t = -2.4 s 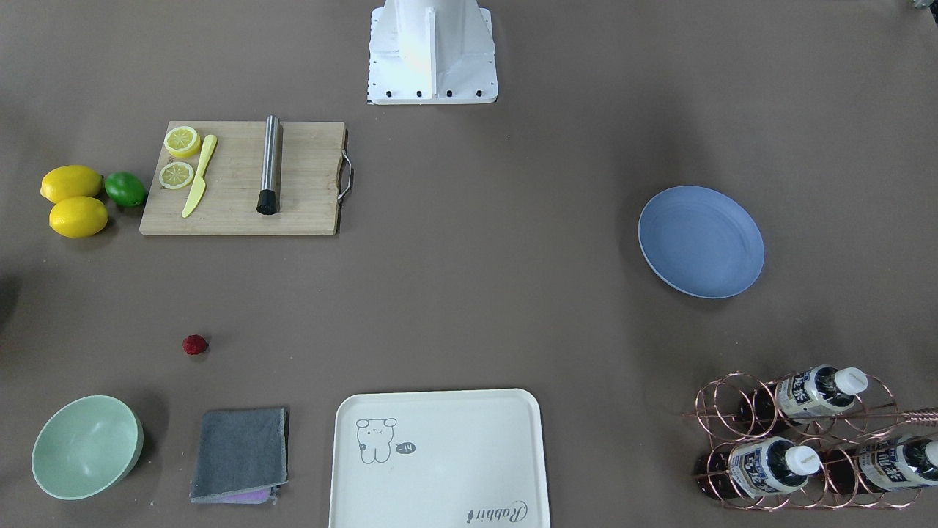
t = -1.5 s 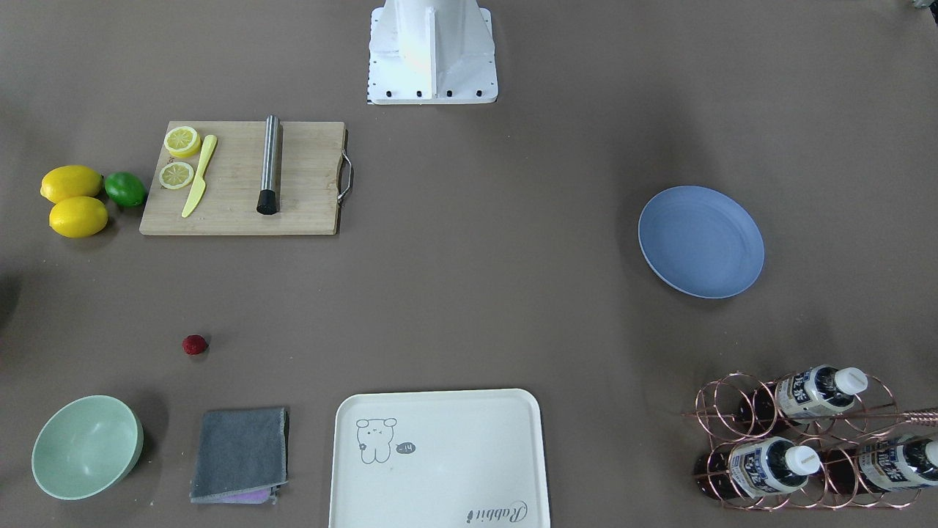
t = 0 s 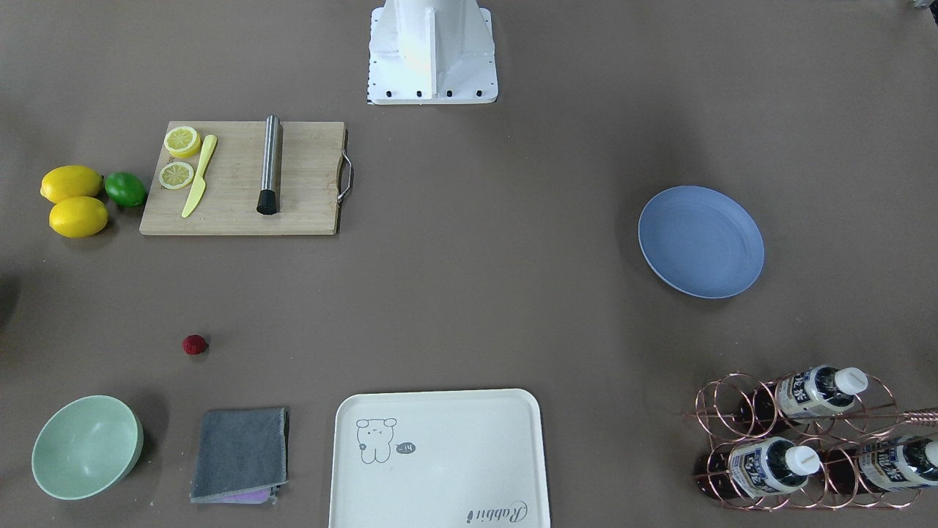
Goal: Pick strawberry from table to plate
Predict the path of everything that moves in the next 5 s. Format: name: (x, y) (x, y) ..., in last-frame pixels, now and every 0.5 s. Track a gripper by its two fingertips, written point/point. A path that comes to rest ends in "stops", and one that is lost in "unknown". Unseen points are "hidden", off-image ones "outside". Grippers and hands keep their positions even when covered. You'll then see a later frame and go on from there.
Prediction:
blue plate: (701, 242) (701, 242) (701, 242) (701, 242) (701, 242) (700, 241) (699, 241) (689, 242) (670, 245) (648, 248) (565, 256)
robot's left gripper: outside outside outside/(917, 216) (886, 254)/(837, 244) (795, 270)/(752, 260) (775, 266)/(735, 255) (763, 261)/(740, 255) (757, 258)/(748, 255) (749, 255)/(747, 254) (709, 256)/(707, 256) (634, 272)/(632, 271)
robot's right gripper: outside outside outside outside (50, 245)/outside (76, 243)/(6, 258) stops

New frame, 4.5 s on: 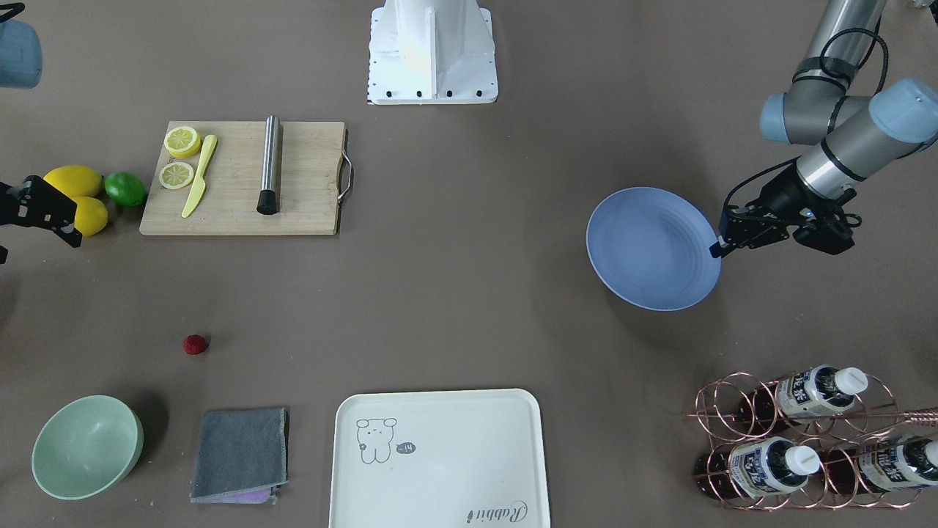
blue plate: (654, 248) (571, 255) (489, 262) (450, 268) stops
robot's left gripper: (714, 255)/(713, 255) (640, 271)/(639, 271) (540, 270)/(538, 270) (511, 269)/(509, 269) (531, 279)/(509, 276) (667, 274)/(614, 268) (914, 257)/(850, 243) outside outside stops
robot's right gripper: (77, 243)/(9, 258) (77, 248)/(8, 262) (77, 251)/(8, 265) (76, 251)/(7, 265) (79, 251)/(12, 265) (106, 257)/(40, 268) (134, 273)/(71, 280) (166, 302)/(105, 306) (201, 332)/(143, 337) (217, 335)/(165, 340) (217, 337)/(175, 341)

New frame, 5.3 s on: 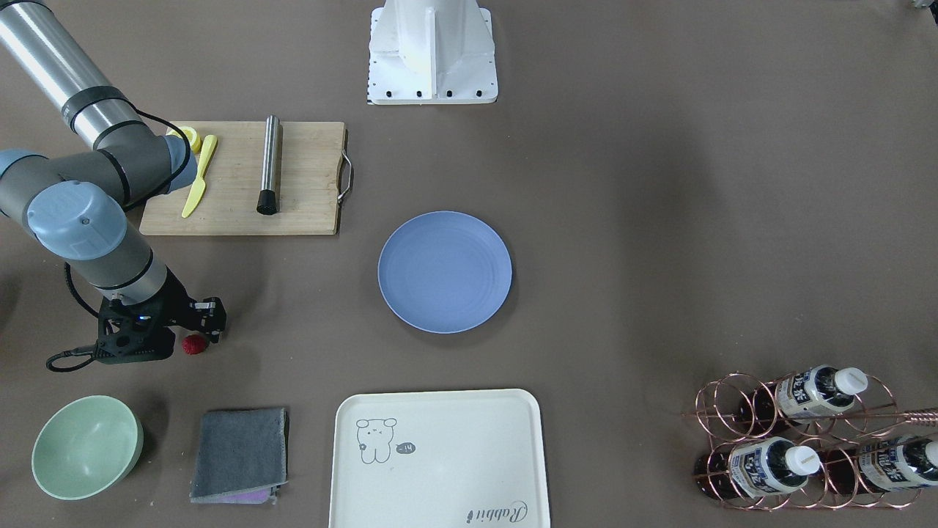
red strawberry: (193, 345) (192, 345) (228, 338) (283, 328) (338, 317) (382, 302) (422, 283) (441, 274) stops
robot's right gripper: (216, 339)/(175, 343) (214, 343)/(177, 347) (208, 347)/(186, 349) (235, 352)/(214, 353) (327, 330)/(306, 328) (434, 301)/(415, 296) (454, 281)/(436, 277) (452, 279)/(434, 275) (454, 281)/(423, 276) (428, 303)/(372, 294) (268, 310)/(202, 308)

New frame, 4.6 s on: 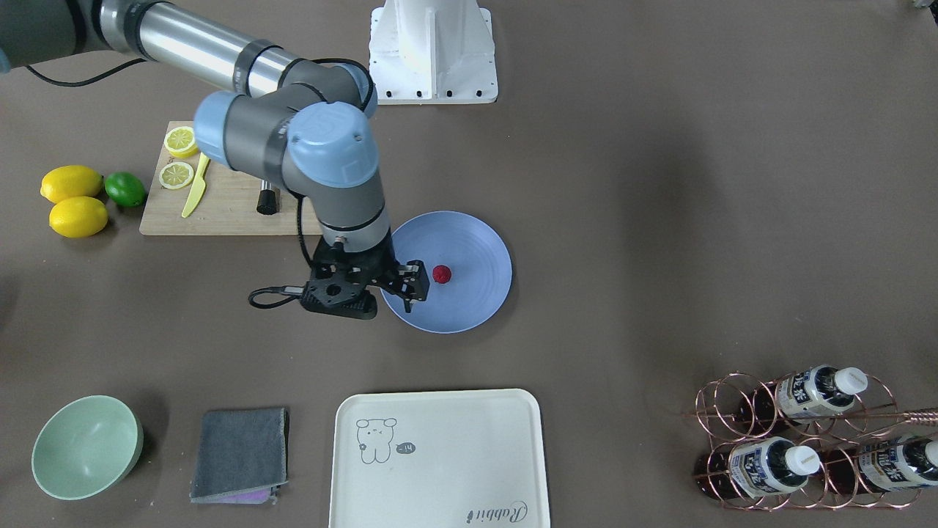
robot's right gripper: (408, 309)/(351, 300) (229, 305)/(160, 305) (31, 278)/outside outside outside outside outside stops

